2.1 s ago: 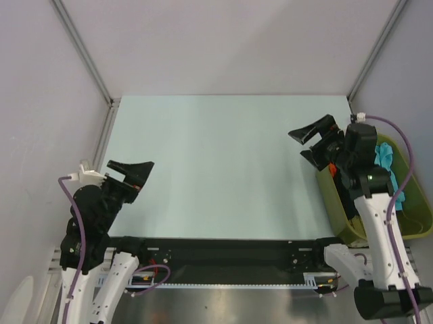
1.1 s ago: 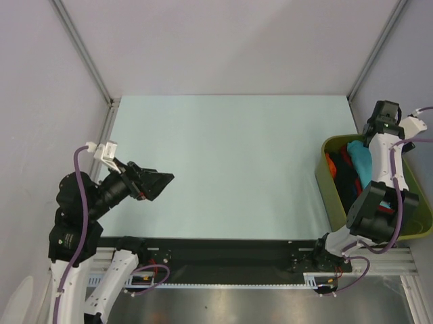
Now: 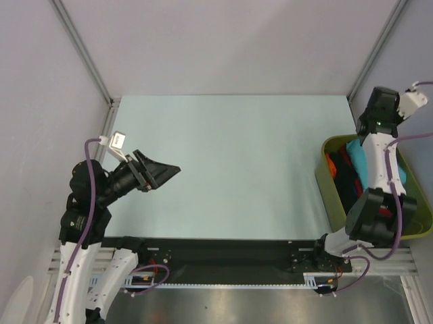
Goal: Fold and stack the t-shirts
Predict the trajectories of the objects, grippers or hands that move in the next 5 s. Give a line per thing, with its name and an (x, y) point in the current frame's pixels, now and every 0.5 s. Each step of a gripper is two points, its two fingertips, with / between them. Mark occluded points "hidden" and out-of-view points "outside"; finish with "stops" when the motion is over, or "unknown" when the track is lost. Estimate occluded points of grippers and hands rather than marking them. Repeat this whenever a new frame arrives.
turquoise t-shirt: (375, 164) (379, 92) (278, 153) (247, 175) (247, 175) (246, 174) (234, 173) (218, 176) (210, 177) (210, 177) (213, 180)
robot's left gripper: (169, 168)/(179, 166) (165, 174)/(174, 173) (139, 180)/(152, 174) (182, 183)/(195, 177) (212, 163)/(229, 158) (222, 161)/(222, 161) (167, 152)/(167, 152) (140, 206)/(157, 190) (172, 192)/(189, 182) (177, 189)/(190, 183) (183, 184)/(183, 184)
robot's right gripper: (389, 124)/(389, 124) outside (199, 170)/(212, 168) (262, 155)/(279, 160) (268, 168)/(285, 174) (268, 174)/(285, 181) (265, 173)/(283, 181) (264, 180)/(281, 188) (261, 170)/(278, 179) (271, 167)/(271, 167) (280, 194)/(297, 198)

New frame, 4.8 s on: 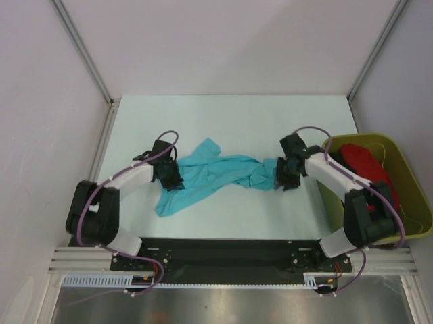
turquoise t-shirt: (212, 178) (216, 184) (214, 190) (214, 190) (214, 190) (214, 190) (201, 179) (184, 174) (184, 176) (194, 181) (194, 180)
robot's left gripper: (183, 187)/(183, 187) (164, 202)/(181, 195) (160, 183)/(181, 177) (171, 175)/(185, 173) (174, 172)/(184, 171) (180, 181)/(180, 181) (159, 125)/(159, 125) (122, 111)/(122, 111) (121, 100)/(121, 100) (142, 133)/(162, 131) (162, 167)/(177, 164)
robot's right gripper: (276, 187)/(283, 189) (269, 160)/(286, 165) (260, 155)/(279, 157) (253, 163)/(268, 162) (261, 161)/(265, 160) (263, 162)/(265, 162) (273, 141)/(273, 141) (296, 146)/(296, 146) (293, 158)/(293, 158) (272, 190)/(287, 191) (267, 190)/(282, 193)

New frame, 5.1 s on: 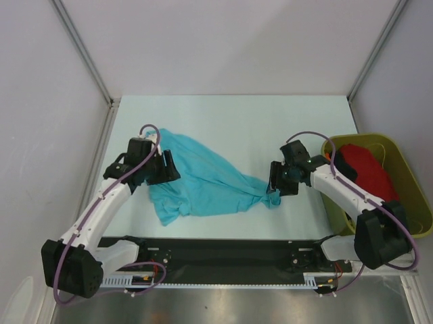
turquoise t-shirt: (194, 180) (194, 180) (194, 180) (194, 180) (194, 180) (201, 162) (198, 144) (154, 159) (193, 207) (216, 173) (217, 153)
robot's left gripper: (165, 178)/(179, 175) (153, 215)/(162, 208) (161, 229)/(167, 221) (163, 221)/(163, 221) (159, 218)/(159, 218) (140, 171)/(140, 171) (94, 99)/(94, 99) outside (106, 66)/(106, 66) (166, 106)/(166, 106) (171, 86)/(171, 86)
robot's right gripper: (267, 192)/(279, 194) (265, 194)/(276, 195) (265, 194)/(275, 196) (266, 195)/(276, 196) (270, 194)/(273, 195) (283, 156)/(283, 156) (306, 100)/(306, 100) (367, 103)/(367, 103) (295, 96)/(295, 96) (272, 112)/(272, 112) (274, 95)/(274, 95)

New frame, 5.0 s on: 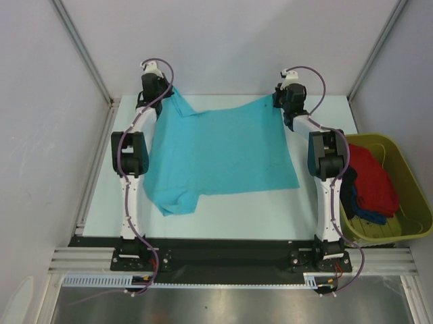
robot's left gripper: (171, 86)/(171, 86) (161, 89)/(175, 84) (131, 122)/(144, 115) (127, 170)/(139, 163) (134, 170)/(144, 163) (142, 164)/(142, 164) (114, 170)/(129, 156) (154, 211)/(159, 201) (157, 206)/(160, 197) (156, 202)/(156, 202) (149, 190)/(149, 190)
robot's right gripper: (274, 95)/(274, 95) (280, 93)/(280, 93) (278, 92)/(291, 93) (250, 134)/(260, 137) (257, 151)/(266, 153) (266, 160)/(274, 161) (269, 168)/(282, 170) (270, 168)/(285, 170) (273, 174)/(288, 177) (280, 174)/(291, 177) (285, 179)/(293, 185)

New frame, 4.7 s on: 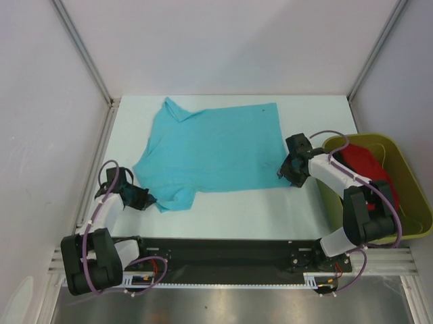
turquoise t-shirt: (212, 153) (212, 152) (212, 151) (212, 150) (212, 149) (212, 149) (212, 151) (212, 151) (212, 149) (211, 144) (210, 140)
robot's left gripper: (155, 200)/(155, 200) (145, 186)/(145, 186) (145, 184)/(145, 184) (145, 181)/(145, 181) (141, 172)/(141, 172) (138, 171)/(138, 171) (140, 176)/(140, 176) (141, 175)/(141, 175) (141, 175)/(141, 175) (141, 175)/(141, 175) (137, 155)/(137, 155)
robot's right gripper: (281, 177)/(291, 184) (288, 179)/(294, 184) (291, 182)/(296, 187) (291, 181)/(294, 184) (291, 181)/(291, 181) (286, 186)/(286, 186) (283, 186)/(294, 192) (288, 188)/(296, 193) (285, 186)/(291, 190) (289, 187)/(289, 187) (282, 169)/(282, 169)

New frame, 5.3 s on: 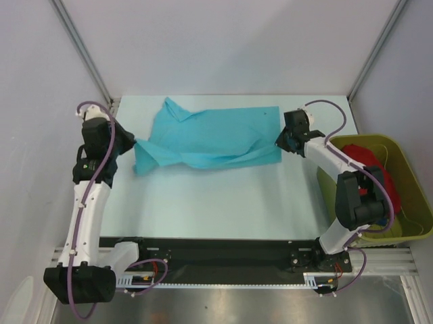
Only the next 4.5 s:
turquoise t-shirt: (209, 138) (194, 116) (157, 183) (210, 194) (226, 179) (232, 171) (234, 167) (236, 159) stops
robot's left gripper: (131, 135)/(131, 135) (104, 76)/(104, 76) outside (111, 60)/(111, 60) (165, 103)/(165, 103) (170, 103)/(170, 103) (174, 90)/(174, 90) (175, 91)/(175, 91) (176, 95)/(176, 95) (179, 103)/(179, 103)
robot's right gripper: (279, 144)/(279, 144) (296, 102)/(296, 102) (351, 103)/(351, 103) (302, 92)/(302, 92) (275, 109)/(275, 109) (282, 99)/(282, 99) (293, 103)/(293, 103) (300, 95)/(300, 95) (296, 100)/(296, 100) (299, 105)/(299, 105)

